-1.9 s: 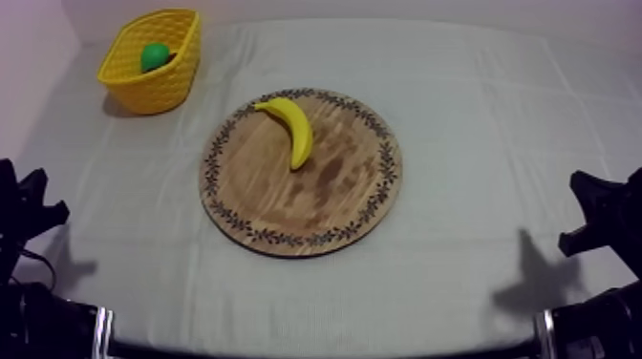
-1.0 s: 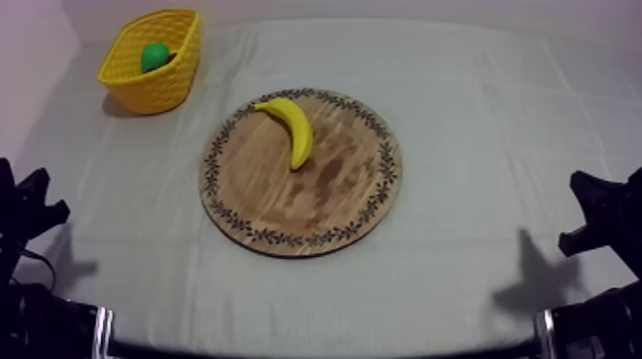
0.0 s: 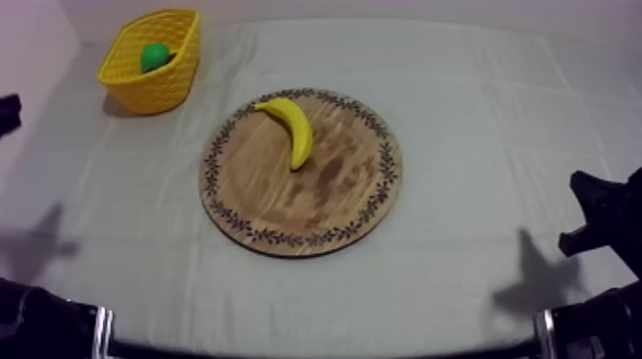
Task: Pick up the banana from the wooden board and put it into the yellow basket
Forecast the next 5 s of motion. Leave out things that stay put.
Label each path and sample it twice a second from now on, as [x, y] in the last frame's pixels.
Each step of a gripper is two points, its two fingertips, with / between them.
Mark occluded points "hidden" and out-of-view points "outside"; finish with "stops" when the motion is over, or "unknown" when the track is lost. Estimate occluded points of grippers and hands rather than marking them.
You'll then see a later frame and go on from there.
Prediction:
robot's left gripper: [14, 110]/[14, 110] [69, 18]/[69, 18] outside outside [245, 13]/[245, 13] [215, 12]/[265, 12] [204, 28]/[272, 31] [213, 67]/[279, 73] [238, 109]/[299, 115] [265, 129]/[320, 133] [278, 128]/[329, 131]

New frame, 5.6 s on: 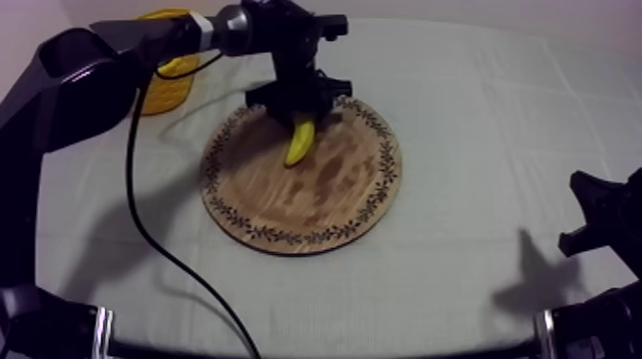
yellow banana: [300, 126] [277, 104] [235, 64] [166, 18] hidden hidden [108, 7] [126, 25] [134, 39] [148, 63] [150, 62]
robot's left gripper: [287, 126]/[322, 130] [287, 116]/[307, 119] [249, 60]/[269, 62] outside outside outside [117, 0]/outside [136, 20]/[153, 19] [135, 33]/[159, 32] [120, 24]/[158, 22] [103, 0]/outside

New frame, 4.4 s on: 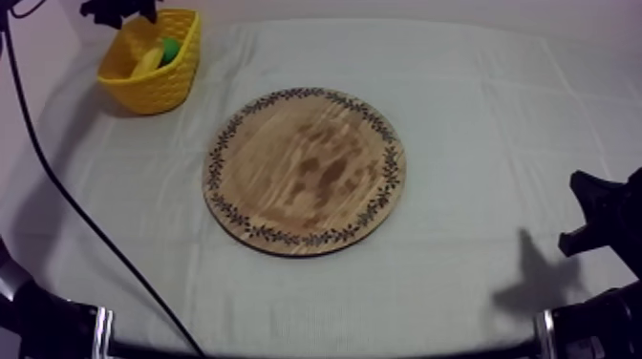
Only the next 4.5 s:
green toy fruit: [167, 52] [164, 56] [153, 53] stops
robot's left gripper: [121, 27]/[159, 25] [110, 7]/[144, 2] outside outside outside outside [7, 147]/[7, 147] [33, 178]/[33, 178] [43, 185]/[43, 185] [44, 182]/[44, 182]

